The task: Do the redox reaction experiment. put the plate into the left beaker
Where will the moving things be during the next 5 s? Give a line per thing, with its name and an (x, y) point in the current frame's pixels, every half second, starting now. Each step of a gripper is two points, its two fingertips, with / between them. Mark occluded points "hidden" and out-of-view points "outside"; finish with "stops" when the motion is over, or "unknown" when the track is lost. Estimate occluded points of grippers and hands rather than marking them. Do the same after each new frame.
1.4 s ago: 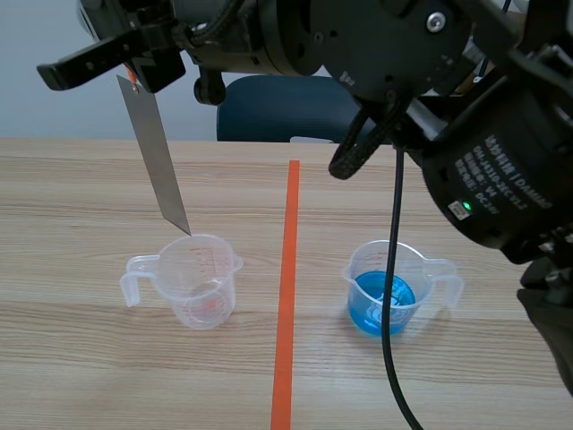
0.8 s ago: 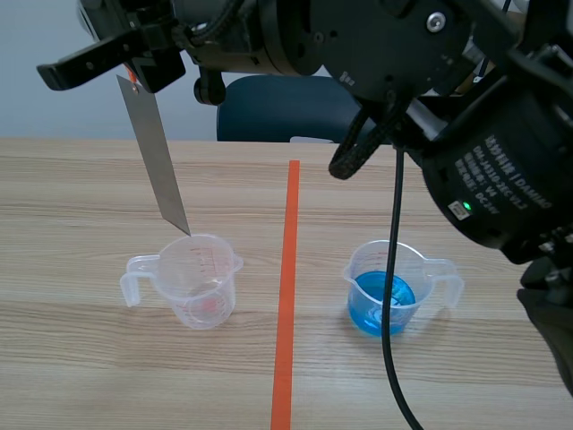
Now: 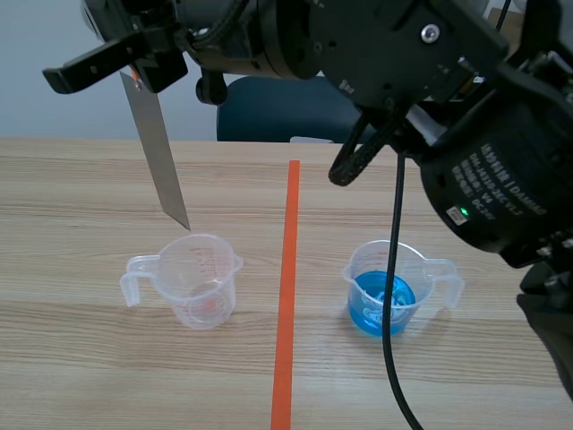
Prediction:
metal plate with red handle: (150, 125) (159, 138) (143, 167) (155, 172) (178, 178) (165, 192) (186, 224) (177, 229) (186, 232) (189, 236) (181, 246)
robot's right gripper: (103, 8)/(105, 7) (121, 32)/(123, 31) (108, 58)/(110, 57) (120, 68)/(122, 68) (144, 88)/(146, 88) (129, 106)/(131, 105) (162, 148)/(164, 147) (150, 158)/(151, 157) (159, 169)/(161, 168) (159, 171)/(161, 170) (157, 176)/(158, 175)

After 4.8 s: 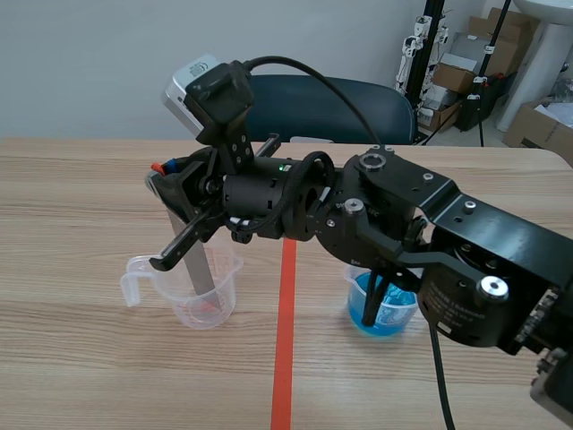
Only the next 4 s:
metal plate with red handle: (187, 240) (172, 254) (158, 268) (146, 279) stops
robot's right gripper: (158, 176)/(159, 175) (143, 195)/(177, 163) (125, 171)/(200, 117) stops

